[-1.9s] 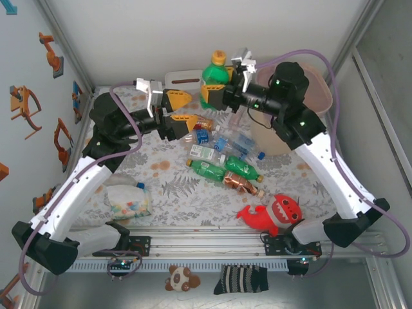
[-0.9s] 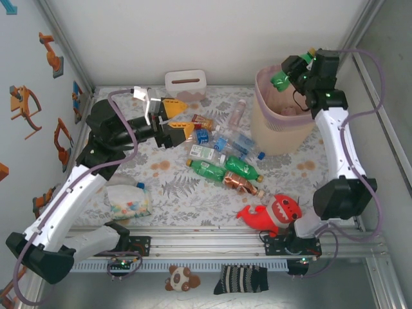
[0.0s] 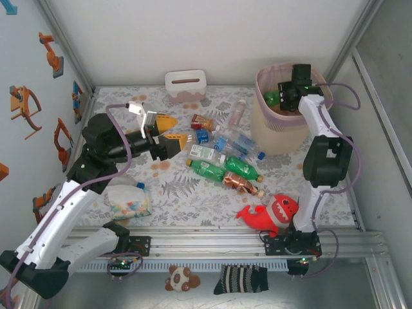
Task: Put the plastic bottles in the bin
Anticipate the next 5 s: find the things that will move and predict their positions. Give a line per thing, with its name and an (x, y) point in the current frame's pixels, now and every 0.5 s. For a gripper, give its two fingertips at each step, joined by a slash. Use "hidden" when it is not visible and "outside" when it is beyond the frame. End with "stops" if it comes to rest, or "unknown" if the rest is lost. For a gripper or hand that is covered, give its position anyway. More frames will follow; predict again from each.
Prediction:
green bottle with yellow cap: (283, 96) (283, 95) (276, 104) stops
robot's left gripper: (177, 121)/(186, 138) (174, 123)/(184, 138) (174, 123)/(185, 138) (177, 124)/(187, 137) (179, 122)/(191, 133) (165, 120)/(180, 127) (150, 119)/(166, 126) (147, 127)/(163, 135) stops
robot's right gripper: (281, 90)/(282, 102) (282, 85)/(282, 102) (291, 76)/(291, 96) (295, 78)/(300, 96) (281, 84)/(294, 86) (259, 121)/(271, 111) (241, 169)/(248, 157) (235, 183)/(240, 170) (230, 188)/(234, 175) stops

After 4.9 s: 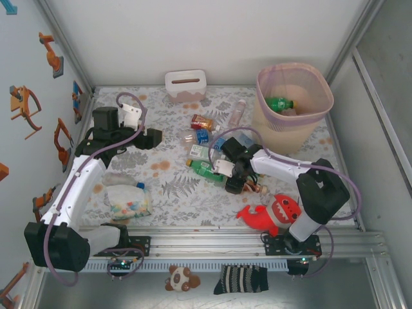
brown bottle with cream cap: (245, 185) (247, 185) (238, 165) (233, 141) (251, 102) (284, 82) (299, 93) (299, 103) (298, 106) stops
robot's right gripper: (231, 188)/(235, 175) (232, 188)/(235, 177) (226, 176)/(230, 165) (217, 139)/(223, 128) (236, 92)/(248, 82) (279, 63)/(294, 59) (294, 81)/(307, 80) (291, 101)/(303, 100) (288, 109)/(299, 108) (287, 109)/(303, 107) (290, 96)/(308, 94)

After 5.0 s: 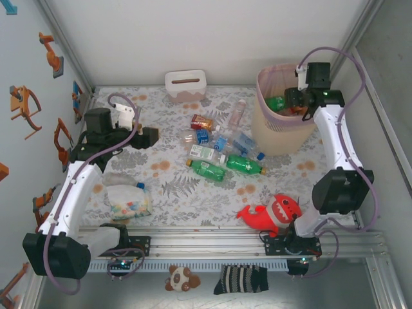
green bottle with yellow cap: (207, 170) (207, 170) (207, 170) (207, 170) (207, 170) (207, 170) (207, 171) (206, 169) (217, 148) (235, 115) (257, 87)
robot's right gripper: (290, 96)/(308, 94) (283, 92)/(302, 88) (252, 113)/(267, 104) (222, 163)/(229, 148) (212, 172)/(218, 158) (209, 176)/(215, 162) (210, 181)/(214, 168) (210, 179)/(214, 168) (205, 163)/(210, 151) (213, 130)/(222, 120) (253, 99)/(266, 95)

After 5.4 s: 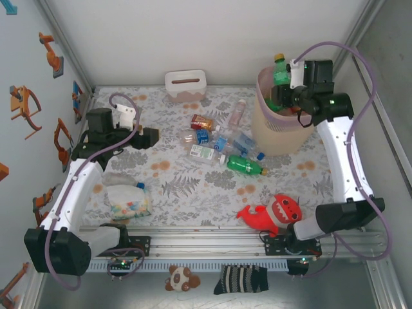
green bottle with yellow cap: (281, 82) (285, 89) (289, 97) (293, 104) (292, 106) (292, 107) (291, 109) stops
robot's right gripper: (275, 93)/(290, 91) (291, 103)/(305, 104) (287, 117)/(301, 117) (287, 112)/(306, 113) (287, 107)/(297, 108) (287, 112)/(296, 112) (287, 109)/(296, 109) (293, 100)/(303, 100) (273, 121)/(282, 119) (248, 157)/(255, 146) (247, 169)/(252, 156)

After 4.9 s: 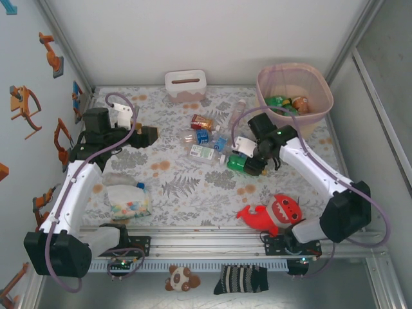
green bottle with yellow cap: (245, 165) (246, 167) (246, 168) (244, 169) (240, 162) (230, 142) (249, 99) (266, 90) (283, 89) (282, 99) (279, 104)
robot's right gripper: (248, 169)/(253, 156) (238, 171)/(243, 158) (237, 173)/(241, 160) (235, 174)/(239, 163) (231, 167)/(236, 157) (218, 143)/(226, 133) (236, 93)/(248, 89) (274, 67)/(289, 67) (278, 81)/(292, 81) (276, 95)/(289, 96) (274, 95)/(291, 98)

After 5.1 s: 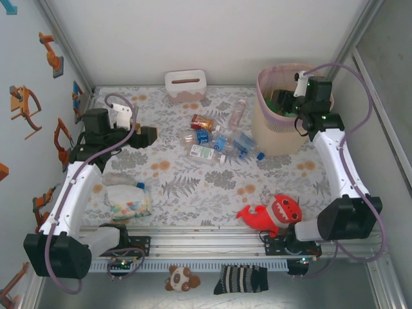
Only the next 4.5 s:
robot's right gripper: (275, 94)/(291, 96) (281, 88)/(291, 89) (254, 103)/(264, 101) (226, 130)/(233, 123) (209, 145)/(214, 137) (201, 161)/(206, 152) (192, 156)/(198, 143) (194, 159)/(200, 146) (194, 162)/(199, 149) (193, 158)/(197, 148)

